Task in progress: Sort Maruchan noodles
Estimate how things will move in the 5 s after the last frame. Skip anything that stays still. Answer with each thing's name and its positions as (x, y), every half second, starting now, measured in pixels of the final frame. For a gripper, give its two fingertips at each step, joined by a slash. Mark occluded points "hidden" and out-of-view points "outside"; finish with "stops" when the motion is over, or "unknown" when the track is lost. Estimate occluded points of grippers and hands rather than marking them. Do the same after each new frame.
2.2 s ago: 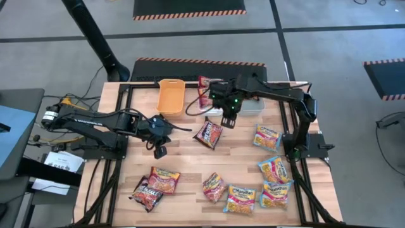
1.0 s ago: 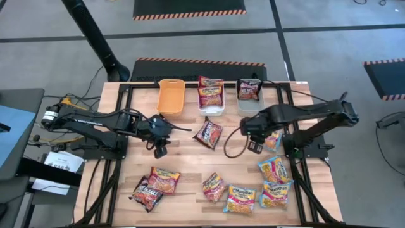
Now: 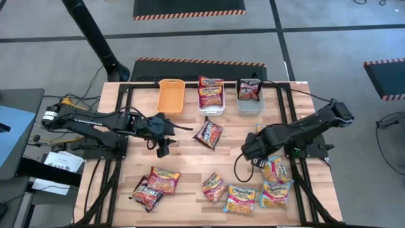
light blue Maruchan noodle packet: (268, 137) hidden (268, 137) (268, 137) (268, 137) (268, 138) (268, 138) (258, 138) (242, 137) (225, 137) (218, 128)
robot's left gripper: (175, 135)/(176, 140) (176, 135)/(176, 140) (176, 134)/(176, 140) (176, 134)/(176, 140) (175, 134)/(176, 140) (175, 134)/(176, 140) (175, 134)/(176, 140) (175, 135)/(177, 140) (175, 132)/(177, 137) (180, 118)/(184, 121) (185, 115)/(189, 118)
robot's right gripper: (261, 151)/(264, 145) (267, 143)/(271, 136) (269, 138)/(275, 133) (265, 138)/(270, 132) (265, 141)/(271, 135) (264, 145)/(268, 141) (264, 141)/(265, 141) (258, 143)/(258, 143) (242, 143)/(242, 143) (226, 142)/(226, 142) (220, 129)/(220, 129)

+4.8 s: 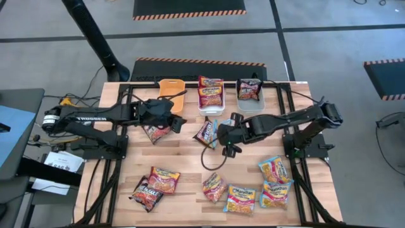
light blue Maruchan noodle packet: (221, 132) (213, 122) (211, 119) (207, 120) (205, 124) (204, 126) (204, 126) (204, 127) (201, 125) (193, 114) (180, 86)
robot's left gripper: (183, 117)/(187, 120) (188, 115)/(191, 117) (193, 114)/(196, 117) (195, 117)/(199, 119) (196, 118)/(200, 120) (201, 122)/(204, 125) (203, 123)/(203, 123) (202, 124)/(202, 124) (199, 121)/(199, 121) (191, 109)/(191, 109) (174, 80)/(174, 80)
robot's right gripper: (223, 135)/(223, 135) (215, 123)/(215, 123) (214, 124)/(214, 124) (211, 126)/(211, 126) (209, 128)/(209, 128) (208, 129)/(208, 129) (208, 129)/(208, 129) (209, 130)/(209, 127) (215, 130)/(216, 123) (219, 129)/(220, 122) (220, 128)/(221, 122)

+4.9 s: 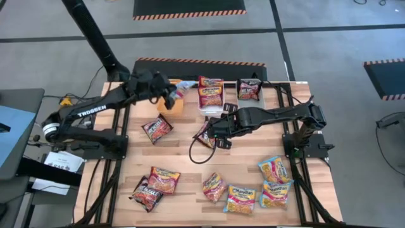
light blue Maruchan noodle packet: (182, 89) (175, 73) (177, 77) (176, 78) (175, 79) (174, 81) (174, 84) (174, 83) (173, 83) (172, 83) (172, 87)
robot's left gripper: (177, 85)/(177, 85) (171, 69)/(171, 69) (172, 71)/(172, 71) (170, 73)/(171, 73) (171, 75)/(173, 76) (167, 79)/(169, 81) (165, 82)/(167, 84) (161, 76)/(165, 78) (159, 79)/(163, 81) (161, 73)/(165, 74) (161, 71)/(165, 73)

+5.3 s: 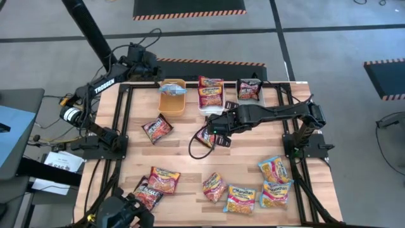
robot's left gripper: (160, 69)/(164, 71) (162, 88)/(165, 90) (166, 95)/(169, 98) (170, 91)/(173, 94) (168, 85)/(173, 87) (173, 89)/(177, 90) (170, 89)/(174, 91) (172, 98)/(175, 100) (178, 117)/(180, 121) (177, 131)/(178, 136) (170, 146)/(171, 151)
robot's right gripper: (221, 127)/(222, 120) (221, 127)/(222, 120) (222, 127)/(223, 121) (222, 127)/(223, 120) (221, 127)/(223, 120) (221, 127)/(223, 120) (221, 127)/(223, 120) (221, 130)/(223, 123) (234, 135)/(236, 129) (241, 148)/(242, 141) (246, 159)/(248, 152)

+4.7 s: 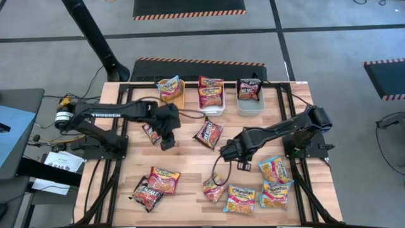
black and red noodle packet: (208, 133) (208, 133) (208, 133) (208, 133) (208, 133) (205, 133) (205, 134) (211, 135) (223, 120) (247, 98) (251, 97)
robot's left gripper: (174, 137)/(175, 142) (169, 150)/(171, 155) (167, 153)/(169, 159) (170, 151)/(173, 157) stops
robot's right gripper: (245, 153)/(246, 147) (241, 159)/(242, 153) (226, 151)/(225, 144) (211, 140)/(209, 130) (209, 138)/(208, 128) (210, 138)/(210, 129) (211, 138)/(212, 137) (217, 139)/(217, 139) (227, 118)/(227, 118) (248, 95)/(248, 95) (253, 91)/(254, 91)

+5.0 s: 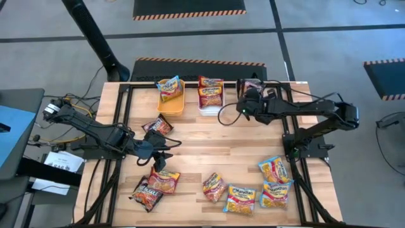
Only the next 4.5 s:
robot's left gripper: (171, 149)/(173, 155) (171, 149)/(173, 155) (171, 149)/(173, 155) (171, 149)/(173, 155) (171, 149)/(173, 155) (171, 149)/(173, 156) (178, 142)/(180, 148) (178, 157)/(178, 163) (169, 164)/(168, 171) (171, 160)/(171, 167)
robot's right gripper: (253, 91)/(254, 91) (250, 93)/(250, 93) (249, 97)/(251, 96) (248, 94)/(252, 91) (247, 91)/(252, 88) (239, 98)/(245, 93) (234, 105)/(240, 97) (233, 106)/(239, 98) (233, 106)/(239, 98) (239, 142)/(242, 135)

